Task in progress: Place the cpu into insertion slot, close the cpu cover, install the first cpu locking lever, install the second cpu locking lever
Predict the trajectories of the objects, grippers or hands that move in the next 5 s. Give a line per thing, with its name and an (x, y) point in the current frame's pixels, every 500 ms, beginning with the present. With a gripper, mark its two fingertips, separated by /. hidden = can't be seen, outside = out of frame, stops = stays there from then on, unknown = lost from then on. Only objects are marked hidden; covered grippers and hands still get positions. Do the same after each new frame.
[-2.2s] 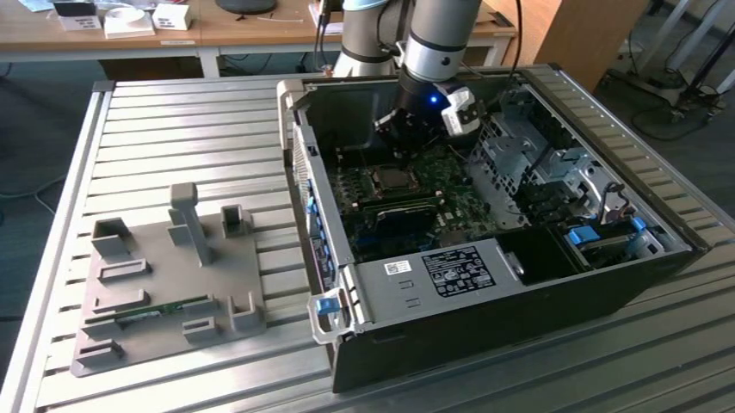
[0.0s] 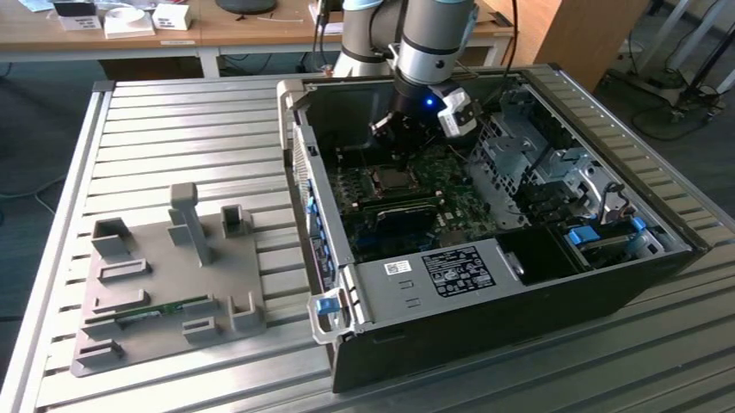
gripper: (402, 167)/(401, 167) (401, 167)/(401, 167) (398, 167)/(398, 167) (396, 168)/(396, 168) (394, 169)/(393, 169) (392, 170)/(392, 170) (389, 170)/(389, 170) stops

